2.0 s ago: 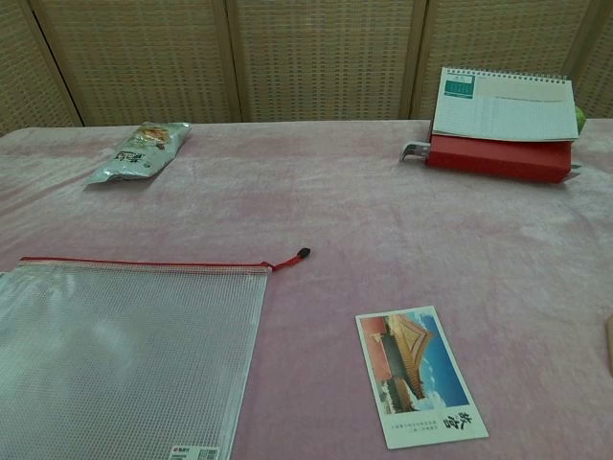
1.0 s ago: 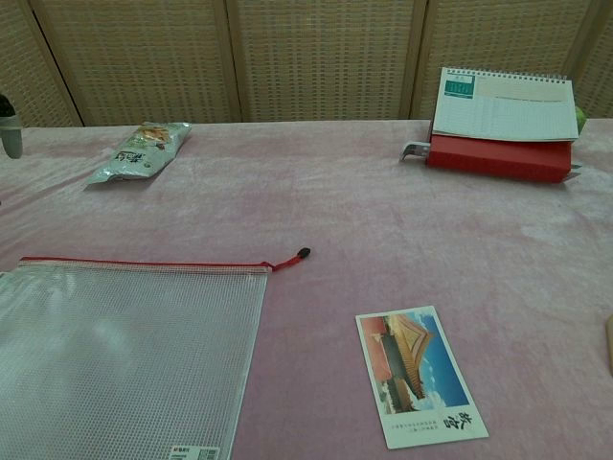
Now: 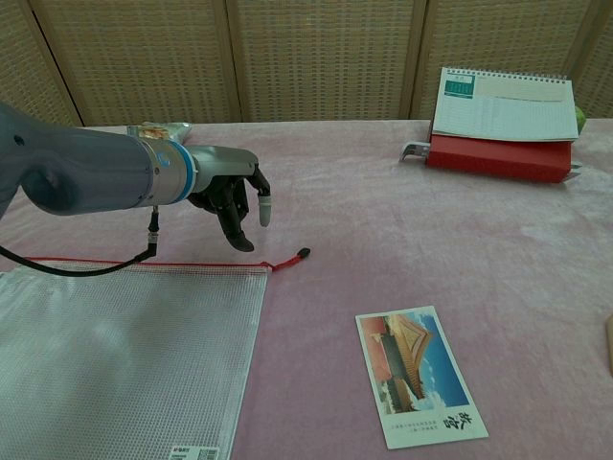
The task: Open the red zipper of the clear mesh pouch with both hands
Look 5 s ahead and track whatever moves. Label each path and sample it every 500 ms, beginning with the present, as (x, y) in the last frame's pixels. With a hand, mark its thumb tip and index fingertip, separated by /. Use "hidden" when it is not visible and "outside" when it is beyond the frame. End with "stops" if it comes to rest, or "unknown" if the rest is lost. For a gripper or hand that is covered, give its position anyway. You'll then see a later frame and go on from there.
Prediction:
clear mesh pouch with red zipper: (111, 356) (111, 356) (110, 356) (111, 356) (111, 356) (111, 356) (113, 355) (135, 338) (185, 305) (249, 272) (276, 269)
left robot hand: (249, 248)/(264, 223) (266, 259)/(280, 237) (269, 268)/(281, 251) (281, 274)/(291, 258) (287, 274)/(295, 259) (284, 267)/(290, 258) (282, 250)/(288, 242) (287, 201)/(293, 194) (299, 128)/(307, 119) (350, 83)/(355, 72) (380, 85)/(384, 73)
right robot hand: outside outside outside outside outside outside outside outside (608, 194)/(569, 124) (507, 197)/(463, 154) (453, 184)/(422, 155)

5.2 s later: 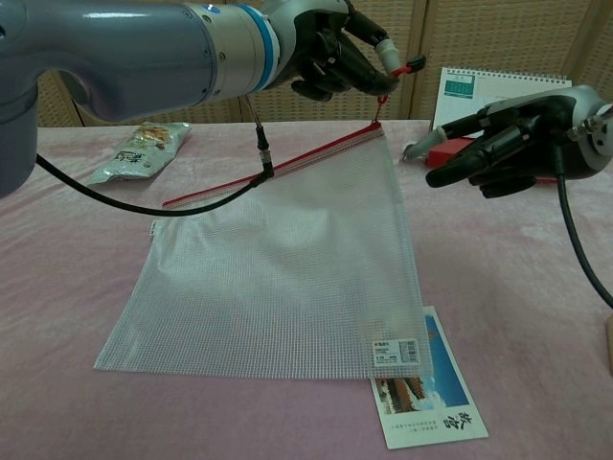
clear mesh pouch with red zipper: (286, 268) (292, 272) (295, 273) (303, 262) (360, 242) (386, 228) (409, 190) (421, 154) (423, 149) (382, 214) (356, 254)
left robot hand: (392, 85)/(396, 73) (401, 90)/(406, 77) (405, 94)/(409, 82) (385, 91)/(388, 80) (349, 100)/(353, 88) (339, 114)/(344, 103) (296, 120)/(301, 108) (234, 119)/(238, 108) (201, 121)/(205, 111) (179, 112)/(184, 66) (53, 82)/(56, 18)
right robot hand: (431, 179)/(406, 155) (394, 184)/(397, 155) (390, 164)/(394, 148) (401, 147)/(406, 136) (415, 100)/(420, 88) (419, 73)/(426, 64) (451, 38)/(457, 29) (502, 9)/(506, 5) (520, 11)/(524, 5) (526, 61)/(533, 16) outside

